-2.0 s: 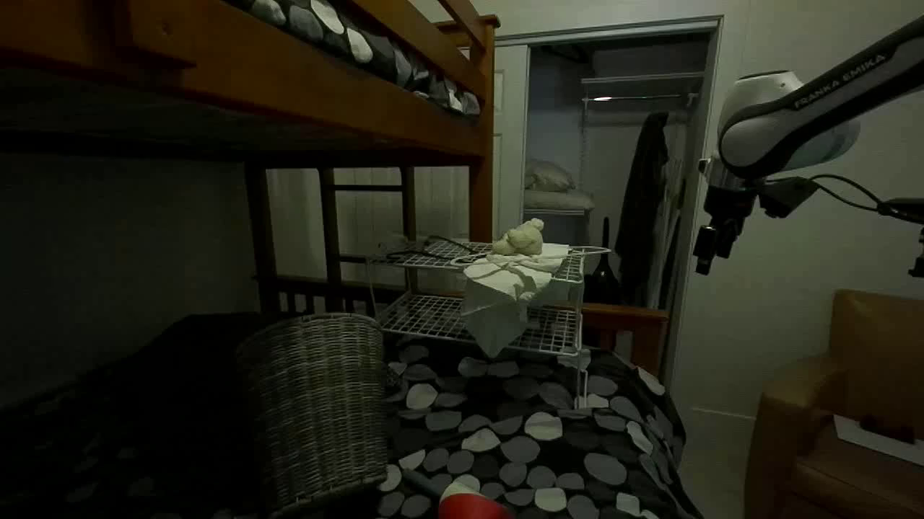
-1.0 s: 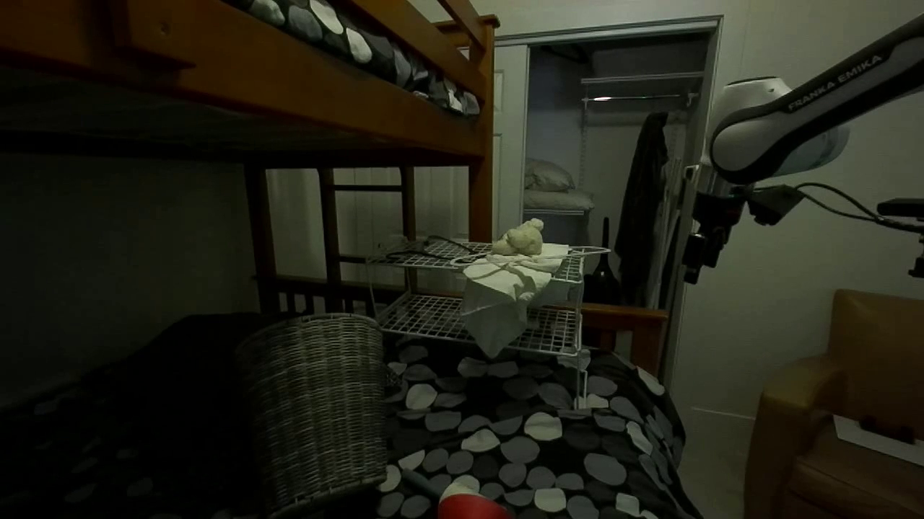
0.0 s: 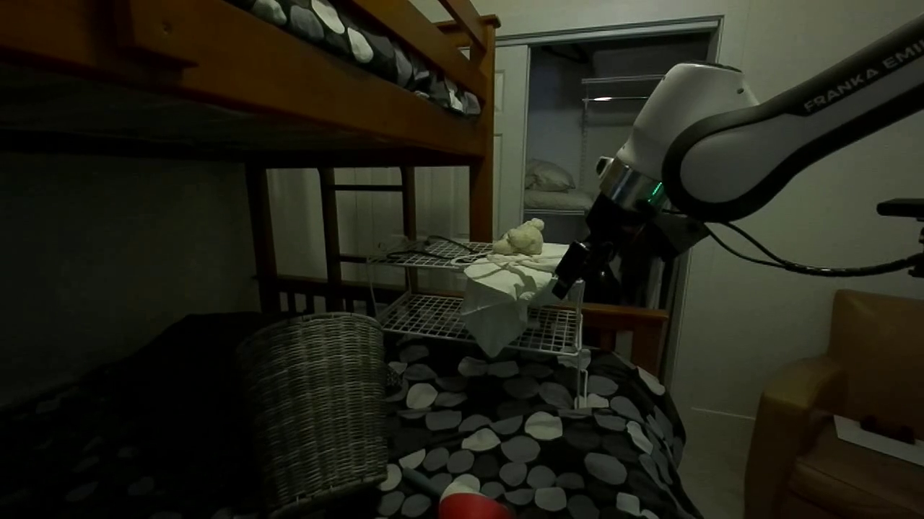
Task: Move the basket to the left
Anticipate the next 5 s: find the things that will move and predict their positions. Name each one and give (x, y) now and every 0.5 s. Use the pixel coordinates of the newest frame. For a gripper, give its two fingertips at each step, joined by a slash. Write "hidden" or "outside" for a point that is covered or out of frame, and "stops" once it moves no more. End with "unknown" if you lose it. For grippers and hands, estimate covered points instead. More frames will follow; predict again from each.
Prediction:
gripper: (584, 281)/(558, 296) (547, 348)/(508, 354) (493, 384)/(449, 377) (469, 388)/(426, 374) (428, 359)/(395, 333) (396, 327)/(373, 296) (384, 349)/(357, 321) (376, 352)/(348, 325) (380, 353)/(351, 326) (391, 339)/(360, 313) (368, 368)/(338, 340)

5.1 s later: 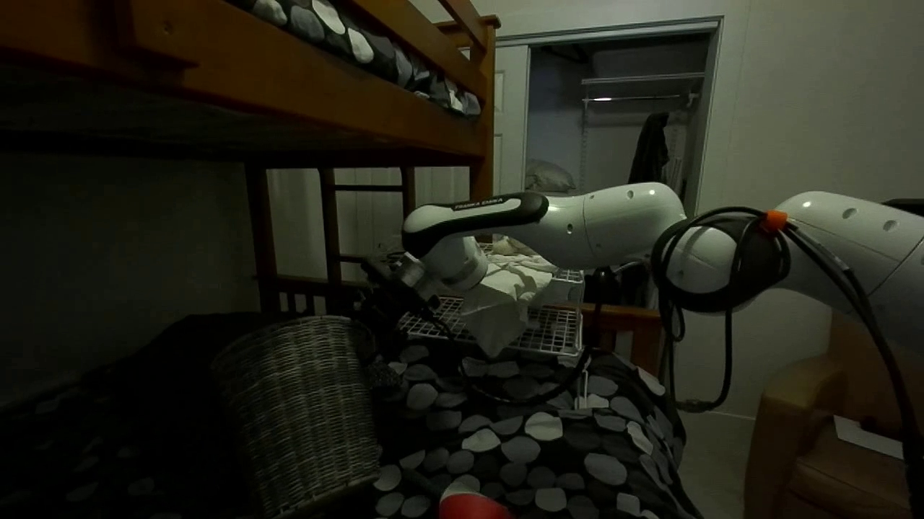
woven wicker basket: (297, 414) (303, 429) (328, 438) (340, 439) (308, 440) (303, 440) (304, 440) (300, 439) (275, 421) (239, 385) (226, 375)
gripper: (364, 369)/(333, 340) (390, 379)/(345, 361) (455, 383)/(404, 384) (473, 344)/(425, 353) (415, 345)/(372, 336) (387, 376)/(348, 360) (393, 380)/(368, 374) (388, 379)/(375, 376) (363, 364)/(357, 362) (328, 330)/(322, 328) (319, 344)/(314, 340)

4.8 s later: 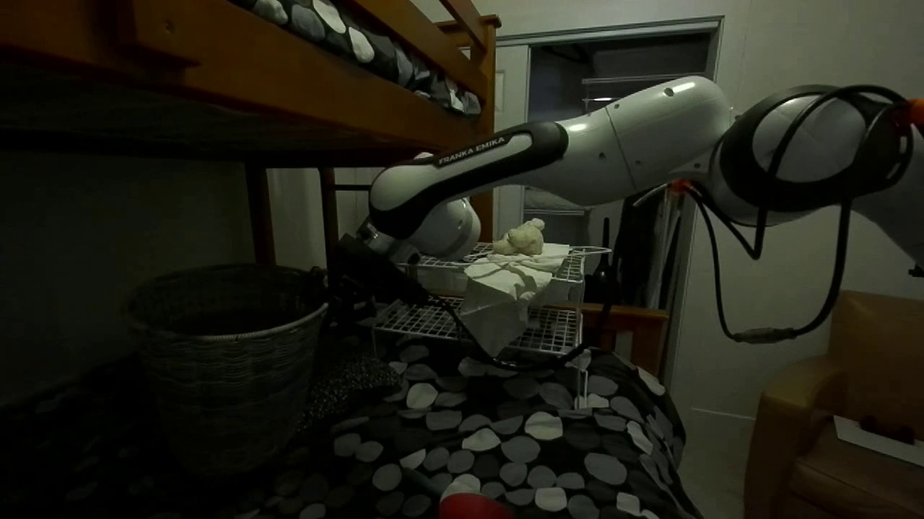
woven wicker basket: (228, 368) (224, 386) (232, 394) (251, 427) (336, 451) (351, 468) (353, 484) (356, 501) (349, 510) (344, 516) hidden
gripper: (320, 334)/(314, 331) (316, 359)/(310, 355) (335, 357)/(329, 353) (365, 387)/(358, 383) (448, 410)/(441, 407) (476, 407)/(469, 404) (466, 451)/(460, 451) (462, 461)/(457, 462) (455, 499)/(451, 501) outside outside

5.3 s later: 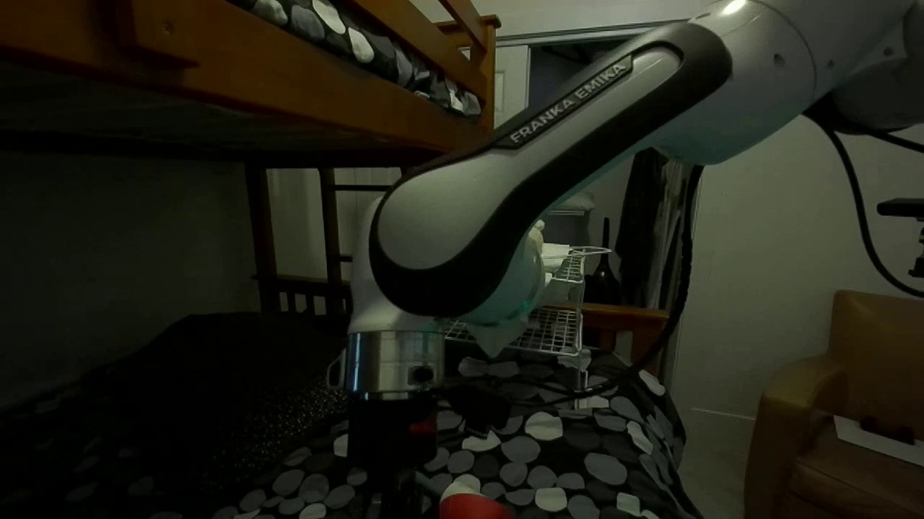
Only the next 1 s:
gripper: outside outside (401, 497)/outside

